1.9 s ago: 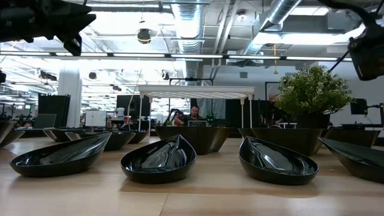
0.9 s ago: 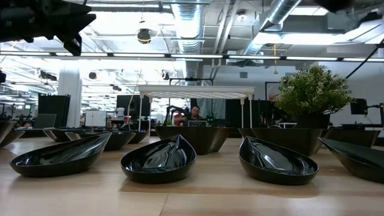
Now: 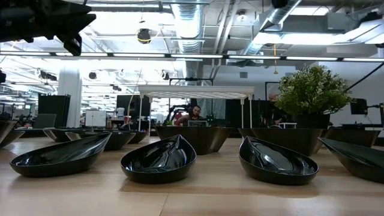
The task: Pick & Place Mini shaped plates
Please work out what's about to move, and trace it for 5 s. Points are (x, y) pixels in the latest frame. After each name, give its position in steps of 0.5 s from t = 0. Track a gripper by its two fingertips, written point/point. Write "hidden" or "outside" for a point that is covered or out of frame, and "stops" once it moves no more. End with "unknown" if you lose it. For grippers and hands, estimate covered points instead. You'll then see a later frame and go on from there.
black teardrop mini plate: hidden (230, 6) (230, 27) (224, 64) (226, 80) (230, 84) (232, 85) (235, 86) (236, 87) (236, 87) hidden
right gripper: outside (230, 11)/(233, 13) (232, 29)/(235, 32) (224, 65)/(227, 67) (227, 81)/(231, 82) (230, 85)/(234, 86) (232, 85)/(236, 86) (233, 85)/(238, 86) (234, 85)/(238, 86) (231, 83)/(234, 85) (222, 79)/(224, 81)

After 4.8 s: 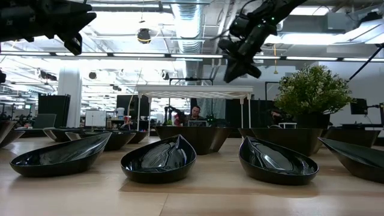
left gripper: (92, 7)/(97, 15) (92, 7)/(97, 14) (92, 5)/(96, 12) (92, 4)/(96, 11) (91, 3)/(96, 10) (91, 2)/(96, 9) (91, 1)/(95, 8) stops
right gripper: (224, 80)/(227, 83) (217, 76)/(220, 79) (222, 80)/(224, 82) (222, 80)/(224, 82) (221, 80)/(223, 81) (220, 80)/(223, 82) (220, 82)/(222, 84) (229, 80)/(232, 81) (247, 83)/(250, 84) stops

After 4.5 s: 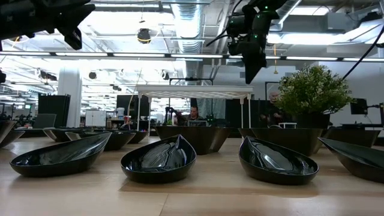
right gripper: (246, 83)/(249, 84) (246, 84)/(249, 85) (247, 86)/(250, 87) (246, 86)/(250, 87) (245, 86)/(249, 87) (238, 57)/(241, 58) outside outside (319, 26)/(323, 27) outside outside

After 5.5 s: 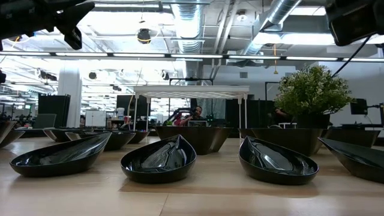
black teardrop mini plate: (362, 160) (362, 160) (361, 161) (361, 161) (358, 159) (358, 159) (359, 158) (361, 158) (357, 157) stops
right gripper: outside outside outside (356, 160)/(366, 161) (355, 146)/(366, 148) (347, 131)/(359, 132) (351, 138)/(362, 140) (355, 146)/(365, 148) (354, 151)/(365, 154) stops

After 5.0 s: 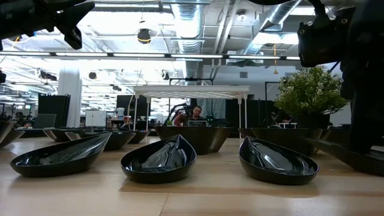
black teardrop mini plate: (355, 156) (361, 158) (356, 106) (292, 49) (233, 30) (227, 42) (233, 54) (235, 64) (237, 70) (238, 71) (240, 72)
right gripper: (352, 151)/(362, 155) (362, 152)/(372, 156) (357, 102)/(369, 105) (294, 50)/(302, 53) (231, 33)/(236, 35) (227, 44)/(230, 45) (234, 54)/(237, 56) (237, 64)/(240, 65) (239, 70)/(242, 71) (240, 71)/(243, 72) (242, 72)/(245, 73)

